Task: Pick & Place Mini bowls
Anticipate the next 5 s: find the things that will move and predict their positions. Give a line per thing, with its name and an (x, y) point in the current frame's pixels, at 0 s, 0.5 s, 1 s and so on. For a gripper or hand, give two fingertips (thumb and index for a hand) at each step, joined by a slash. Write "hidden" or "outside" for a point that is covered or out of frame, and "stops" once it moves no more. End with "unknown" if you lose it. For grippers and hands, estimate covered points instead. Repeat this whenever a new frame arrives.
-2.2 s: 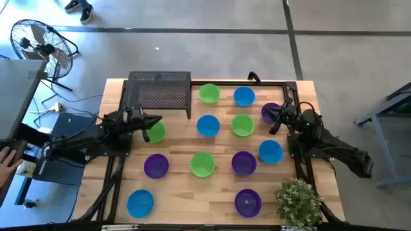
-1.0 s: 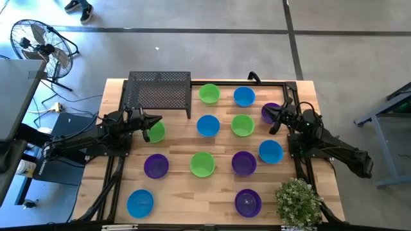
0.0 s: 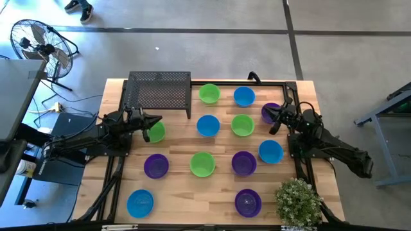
hand on the right: outside outside outside outside outside outside (37, 22)/(42, 27) outside outside (64, 31)/(70, 36) (72, 48)/(77, 51)
robot's left gripper: (162, 117)/(162, 117) (163, 121)/(163, 121) (162, 124)/(162, 124) (165, 126)/(165, 126) (167, 129)/(167, 132) (168, 154)/(168, 157) (166, 174)/(167, 179) (160, 169)/(164, 178) (160, 171)/(162, 175) stops

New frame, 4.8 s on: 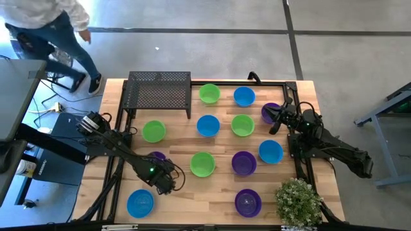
purple mini bowl: (155, 164) (161, 158) (163, 129) (155, 95) (141, 76) stops
hand on the right: (85, 41)/(90, 44) (52, 58)/(58, 62) (39, 64)/(43, 67) outside outside outside outside outside outside outside outside
robot's left gripper: (160, 173)/(161, 175) (167, 170)/(167, 170) (172, 143)/(172, 144) (164, 99)/(164, 99) (150, 84)/(150, 84) (147, 80)/(147, 80) (148, 79)/(148, 79) (147, 80)/(148, 81) (145, 82)/(146, 83) (143, 78)/(146, 81) (142, 72)/(144, 74)

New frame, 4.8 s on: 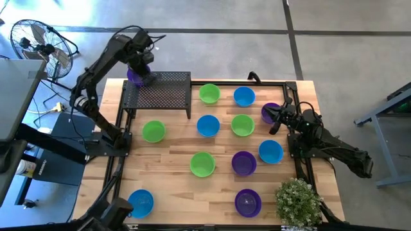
robot's left gripper: (141, 74)/(145, 77) (159, 70)/(160, 70) (187, 105)/(187, 105) (183, 122)/(183, 122) (183, 125)/(183, 125) (183, 124)/(183, 125) (183, 124)/(183, 124) (185, 122)/(185, 122) stops
robot's right gripper: (264, 107)/(264, 107) (264, 107)/(264, 107) (264, 107)/(264, 107) (264, 107)/(264, 107) (264, 107)/(264, 107) (264, 107)/(264, 107) (264, 107)/(264, 107) (267, 98)/(267, 98) (259, 96)/(259, 96) (254, 97)/(258, 97) (251, 97)/(254, 97)

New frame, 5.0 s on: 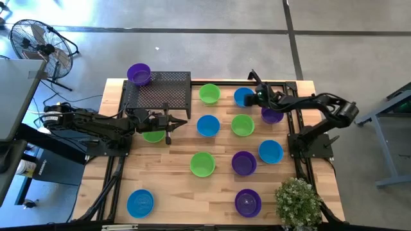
blue mini bowl: (245, 98) (241, 97) (238, 96) (226, 103) (213, 112) (211, 116) (209, 118) (197, 100) (184, 82) (176, 73) (173, 71)
robot's left gripper: (188, 122)/(188, 122) (188, 122)/(188, 122) (187, 118)/(187, 118) (194, 118)/(194, 120) (203, 120)/(202, 128) (207, 122)/(205, 130) (203, 126)/(202, 128) (198, 126)/(198, 126) (192, 102)/(192, 102) (180, 80)/(180, 80) (178, 80)/(178, 80)
robot's right gripper: (251, 97)/(254, 97) (251, 98)/(252, 98) (248, 91)/(248, 91) (231, 98)/(231, 98) (218, 104)/(218, 104) (214, 107)/(214, 107) (212, 109)/(212, 108) (214, 107)/(215, 104) (226, 112)/(227, 111) (227, 119)/(227, 119) (227, 119)/(227, 118)

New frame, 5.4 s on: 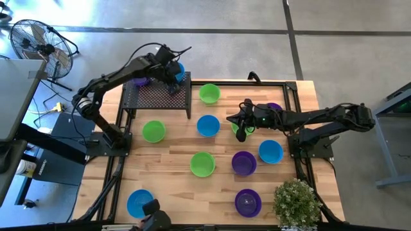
green mini bowl: (153, 132) (153, 132) (153, 132) (153, 132) (153, 132) (153, 132) (153, 132) (153, 132) (152, 132) (153, 122) (153, 112)
robot's left gripper: (177, 82)/(178, 83) (175, 78)/(177, 82) (185, 83)/(186, 84) (200, 98)/(200, 98) (208, 117)/(208, 117) (194, 124)/(194, 124) (168, 132)/(168, 132) (163, 133)/(166, 136) (158, 135)/(162, 138) (163, 137)/(163, 138) (169, 122)/(169, 122)
robot's right gripper: (227, 118)/(227, 118) (227, 118)/(227, 118) (226, 117)/(226, 117) (229, 115)/(229, 115) (235, 115)/(235, 114) (234, 116)/(234, 116) (236, 110)/(236, 110) stops

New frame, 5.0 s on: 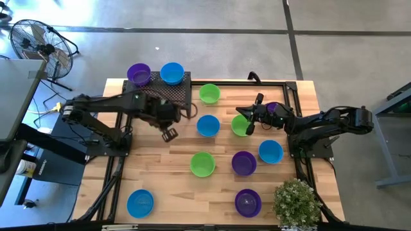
green mini bowl: (153, 112) (151, 96) (151, 92) stops
robot's left gripper: (169, 122)/(169, 122) (163, 100)/(163, 100) (158, 103)/(158, 103) (160, 101)/(161, 103) (158, 94)/(161, 100) (171, 93)/(171, 93) (189, 110)/(189, 110) (190, 115)/(190, 116) (192, 118)/(192, 118) stops
robot's right gripper: (236, 108)/(236, 108) (236, 108)/(236, 108) (236, 108)/(236, 108) (236, 108)/(236, 108) (236, 108)/(236, 108) (236, 108)/(236, 108) (237, 105)/(237, 105) (237, 105)/(237, 105) (237, 107)/(237, 107) (238, 114)/(238, 114) (238, 118)/(240, 115)

